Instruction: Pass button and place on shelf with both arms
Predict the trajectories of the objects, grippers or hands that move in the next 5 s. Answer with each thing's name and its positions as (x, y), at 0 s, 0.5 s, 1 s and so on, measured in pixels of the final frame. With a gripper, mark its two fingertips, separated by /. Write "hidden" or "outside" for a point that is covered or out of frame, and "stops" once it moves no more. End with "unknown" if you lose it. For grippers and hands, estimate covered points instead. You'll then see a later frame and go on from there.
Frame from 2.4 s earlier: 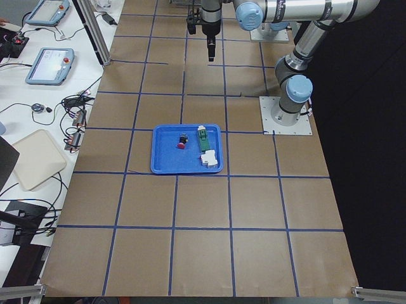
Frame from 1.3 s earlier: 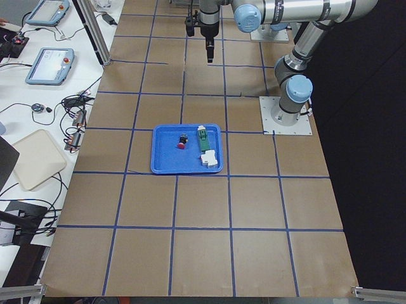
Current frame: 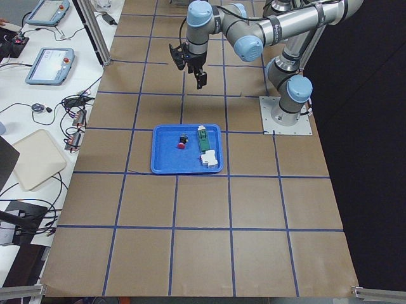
robot's left gripper: (200, 88)/(192, 74) (197, 118)/(181, 106) (193, 136)/(175, 129) (190, 141)/(172, 138) (187, 143)/(170, 141) (188, 143)/(171, 142) (189, 144)/(172, 143) (188, 145)/(173, 144) (186, 143)/(178, 143) (184, 133)/(176, 133) (177, 99)/(169, 99)

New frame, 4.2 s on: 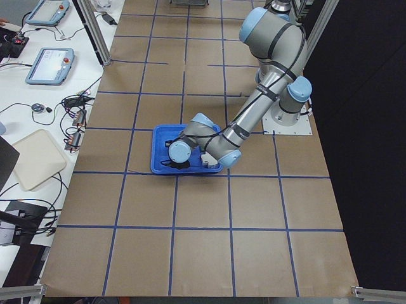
robot's left gripper: (186, 142)/(178, 142) (182, 124)/(174, 123) (176, 81)/(169, 82) (184, 45)/(176, 46) (189, 26)/(182, 27) (194, 17)/(187, 18) (198, 13)/(191, 14) (197, 9)/(190, 10) (197, 8)/(190, 8) (198, 6)/(191, 6) (198, 4)/(191, 5)
robot's right gripper: outside outside outside outside outside outside outside outside outside outside (205, 0)/outside

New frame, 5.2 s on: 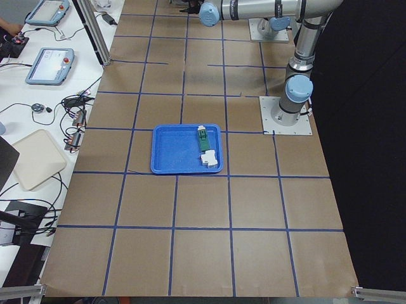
robot's left gripper: (198, 4)/(191, 5) (198, 4)/(191, 4) (198, 3)/(191, 4) (198, 2)/(191, 3) outside (197, 5)/(183, 6) (184, 30)/(167, 28) (188, 59)/(173, 50) (197, 59)/(187, 47) (206, 62)/(200, 50) (209, 66)/(208, 54)
robot's right gripper: (204, 1)/(189, 1) (201, 2)/(191, 2) (200, 2)/(192, 2) (199, 2)/(192, 2) (198, 2)/(191, 2) (190, 3)/(183, 2) outside outside outside outside outside

